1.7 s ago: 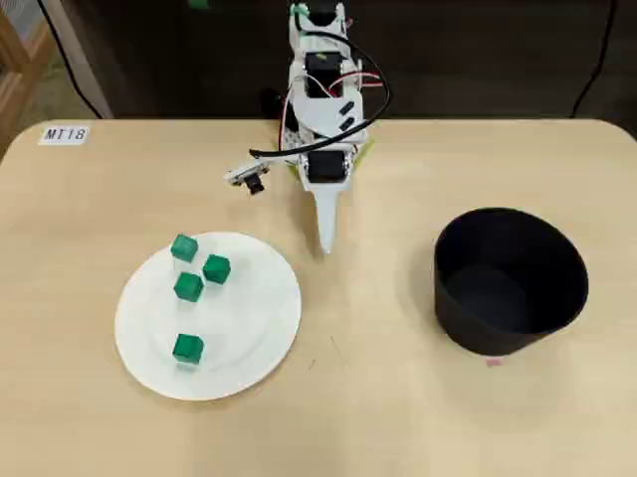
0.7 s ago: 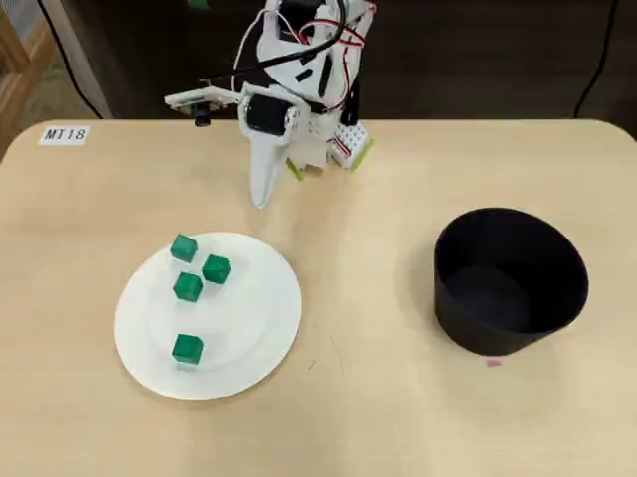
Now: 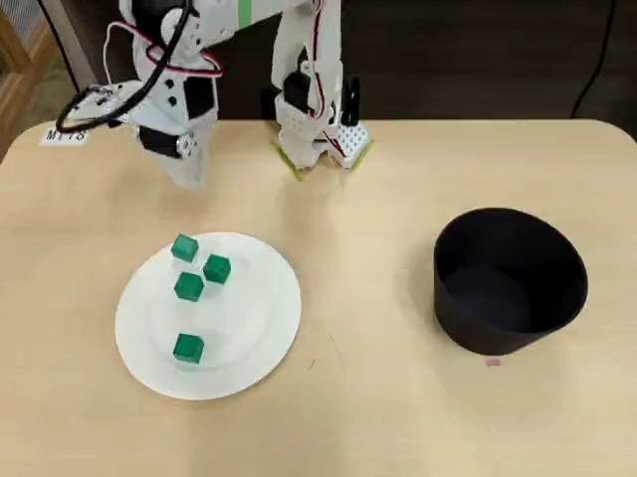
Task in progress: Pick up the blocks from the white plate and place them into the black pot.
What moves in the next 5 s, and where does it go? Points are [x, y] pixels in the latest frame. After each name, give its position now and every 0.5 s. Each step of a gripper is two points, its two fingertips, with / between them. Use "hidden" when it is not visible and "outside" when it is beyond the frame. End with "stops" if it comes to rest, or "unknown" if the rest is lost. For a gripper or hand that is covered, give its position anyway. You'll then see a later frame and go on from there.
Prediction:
green cube: [188, 349] [188, 349] [188, 349] [189, 349] [189, 349] [189, 349] [190, 349] [170, 356] [240, 318] [423, 251] [502, 246]
gripper: [195, 188]/[195, 188] [175, 232]/[175, 232] [192, 289]/[174, 326] [195, 310]/[166, 366] [197, 321]/[168, 379] [195, 333]/[167, 389] [200, 334]/[177, 379] [188, 348]/[179, 362] [173, 347]/[160, 360] [490, 214]/[505, 215] [523, 252]/[539, 254]

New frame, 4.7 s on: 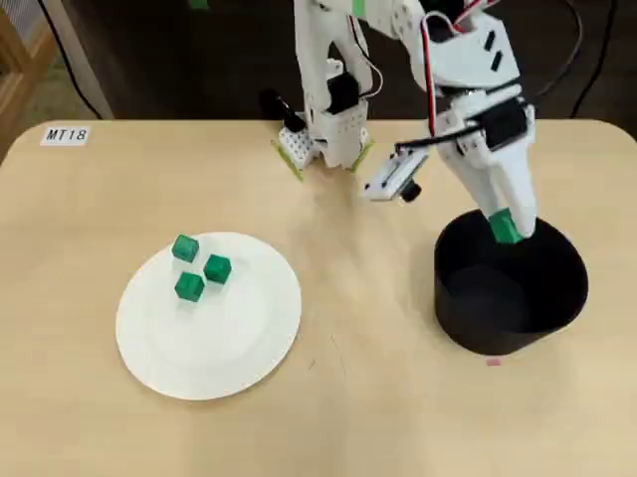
green cube: [508, 226] [499, 260] [490, 294] [487, 308] stops
green cube: [188, 287] [188, 287] [188, 287] [188, 287] [188, 287] [188, 287] [188, 287] [188, 287] [188, 287] [189, 287] [204, 283]
gripper: [516, 234]/[532, 236] [522, 262]/[537, 265] [494, 271]/[505, 274] [304, 263]/[304, 263] [230, 242]/[230, 242] [209, 235]/[209, 235] [189, 247]/[173, 269] [194, 253]/[168, 293] [196, 270]/[173, 311] [197, 278]/[179, 311] [184, 289]/[176, 301]

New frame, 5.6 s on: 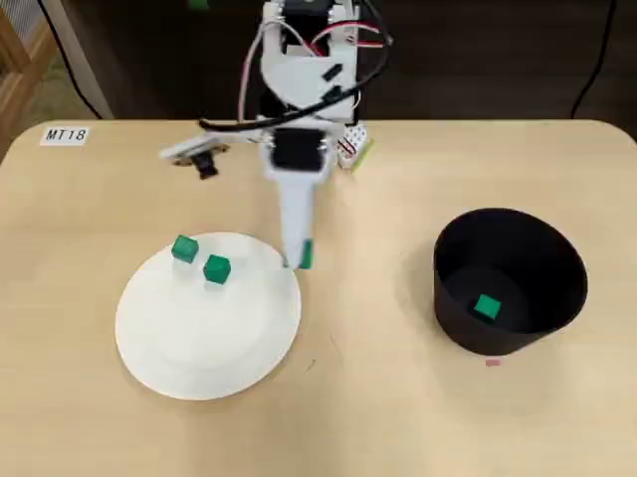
green cube: [298, 253] [504, 219] [515, 251] [516, 252] [525, 312] [520, 314] stops
gripper: [292, 265]/[290, 270] [503, 230]/[518, 229] [512, 258]/[529, 261] [509, 259]/[529, 264] [485, 260]/[502, 266] [406, 268]/[406, 268] [218, 226]/[218, 226] [197, 197]/[196, 198] [188, 214]/[164, 258] [195, 226]/[171, 272] [200, 231]/[182, 261]

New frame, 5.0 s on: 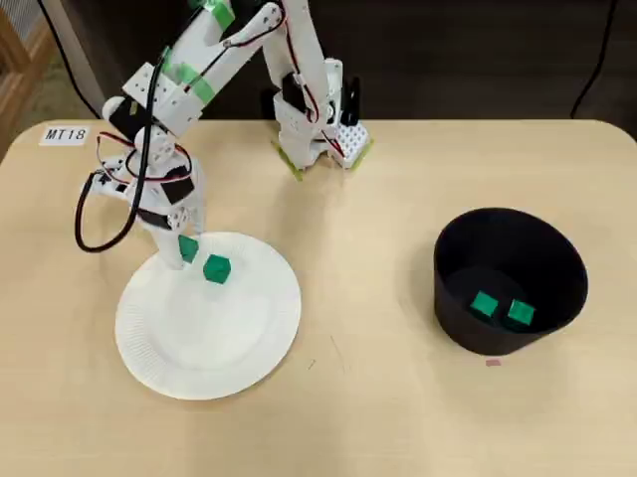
green cube: [185, 248] [180, 256] [254, 253] [368, 244] [481, 236] [509, 246] [521, 287] [510, 280] stops
gripper: [200, 231]/[183, 259] [202, 241]/[195, 253] [218, 282]/[210, 286] [475, 235]/[485, 239] [498, 233]/[512, 240] [508, 247]/[525, 256] [502, 239]/[555, 266] [469, 259]/[469, 259] [265, 253]/[265, 253] [211, 224]/[211, 224] [214, 230]/[214, 230]

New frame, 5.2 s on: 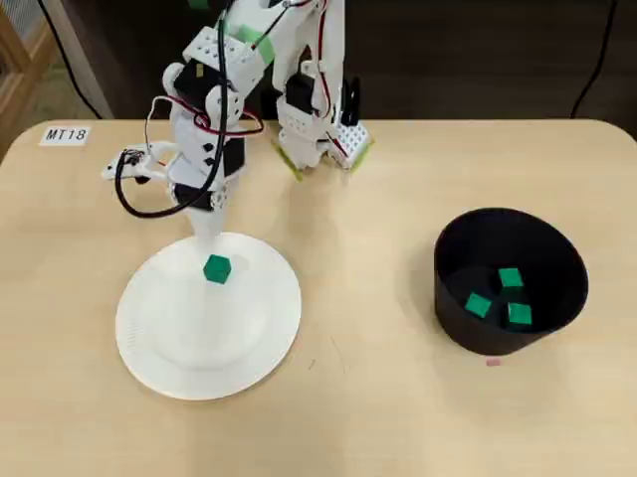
green cube: [477, 307] [477, 307] [477, 307] [477, 307] [477, 307] [477, 307] [477, 307] [477, 307] [484, 312] [494, 320] [494, 320]
green cube: [216, 269] [216, 269] [211, 269] [203, 268] [195, 267] [349, 228] [483, 209] [506, 233] [492, 280] [486, 294] [486, 294]
gripper: [215, 234]/[211, 241] [223, 236]/[202, 280] [227, 244]/[209, 285] [225, 251]/[217, 268] [210, 263]/[203, 273] [324, 245]/[322, 246] [512, 192]/[522, 193] [517, 225]/[521, 230] [516, 234]/[523, 240] [357, 242]/[357, 242] [307, 225]/[307, 225]

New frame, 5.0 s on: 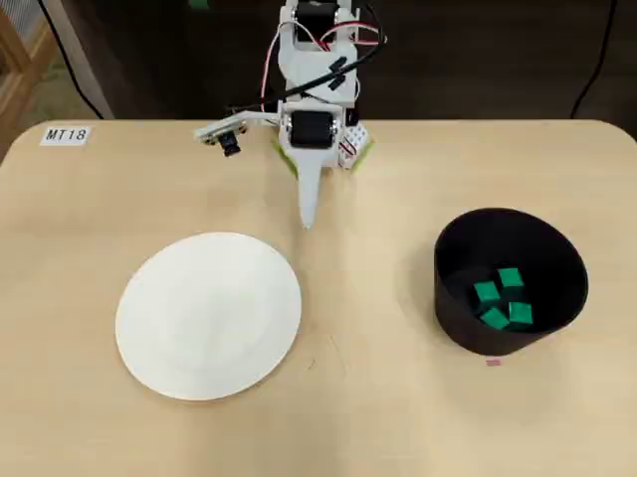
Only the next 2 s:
gripper: [307, 225]/[307, 225] [326, 236]/[326, 236] [325, 243]/[325, 243] stops

